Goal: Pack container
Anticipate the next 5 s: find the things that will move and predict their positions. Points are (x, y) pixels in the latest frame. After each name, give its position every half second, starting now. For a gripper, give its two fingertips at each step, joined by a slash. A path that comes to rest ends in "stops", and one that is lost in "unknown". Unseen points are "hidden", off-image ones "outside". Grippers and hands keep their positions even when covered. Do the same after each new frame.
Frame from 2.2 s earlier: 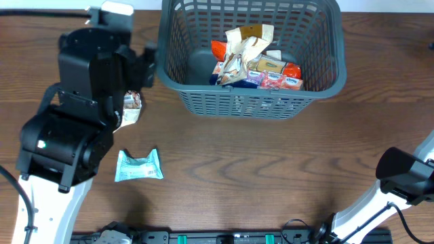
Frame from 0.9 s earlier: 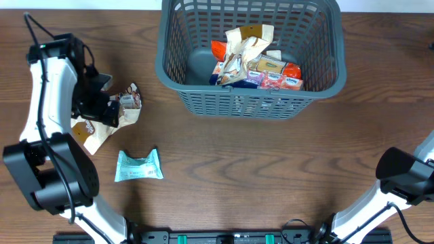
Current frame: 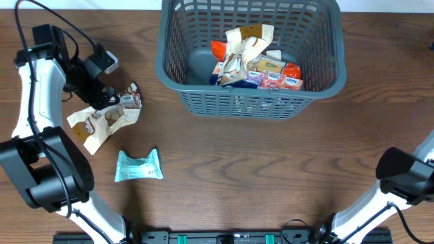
beige and brown snack bag: (106, 118) (106, 118) (106, 118) (108, 120) (114, 125) (112, 118) (84, 69) (84, 16) (207, 23) (235, 30) (230, 39)
robot's left gripper: (93, 75)/(114, 97) (100, 100)/(119, 118) (104, 105)/(121, 121) (108, 110)/(125, 125) (115, 116)/(122, 121) (119, 112)/(119, 112) (84, 64)/(85, 64) outside (213, 4)/(213, 5) (235, 12)/(236, 13) (230, 26)/(231, 26)

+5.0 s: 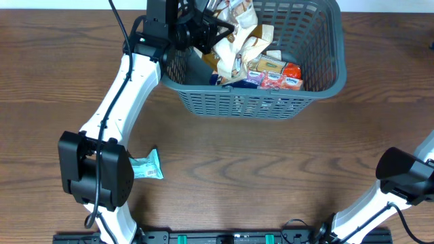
beige and brown snack bag: (229, 39) (220, 64) (218, 67) stops
robot's left gripper: (230, 26)/(230, 27) (219, 14)/(242, 32) outside/(226, 6) (115, 77)/(161, 103) (105, 122)/(148, 128) (108, 163)/(134, 137) (126, 155)/(140, 122) (131, 189)/(139, 154) (136, 185)/(143, 152) stops

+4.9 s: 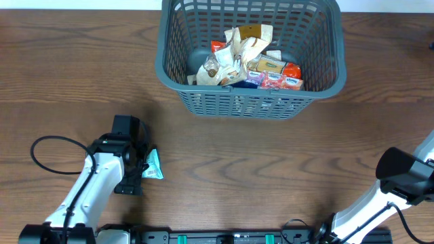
teal wipes packet: (139, 167) (139, 152) (139, 138) (128, 74) (138, 19) (192, 30) (217, 47) (204, 64) (201, 66) stops
robot's left gripper: (137, 186)/(143, 154) (139, 186)/(144, 156) (145, 156)/(145, 155) (86, 50)/(87, 48) (182, 9)/(184, 9) (219, 18)/(221, 19) (221, 38)/(223, 39) (194, 34)/(227, 41) (181, 4)/(221, 14) (81, 26)/(142, 30) (31, 155)/(91, 150)

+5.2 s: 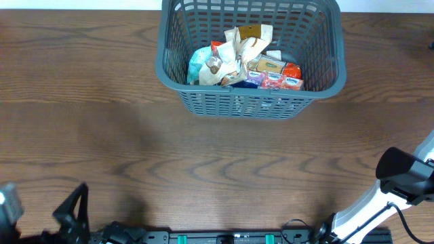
robot's left gripper: (22, 193)/(80, 186) (14, 211)/(70, 204) outside/(56, 192) outside/(42, 184) (72, 133)/(119, 132) (91, 133)/(133, 133) (100, 138)/(139, 139) stops

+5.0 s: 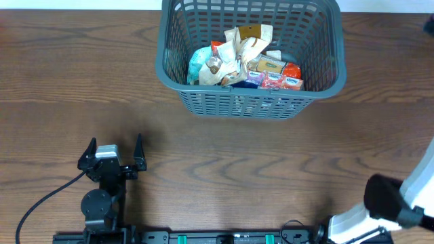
robot's right gripper: outside (370, 16)/(412, 37) (342, 92)/(379, 107) (321, 123)/(356, 131) (316, 133)/(350, 141) (313, 135)/(349, 140) (311, 136)/(349, 138) (313, 135)/(351, 137) stops

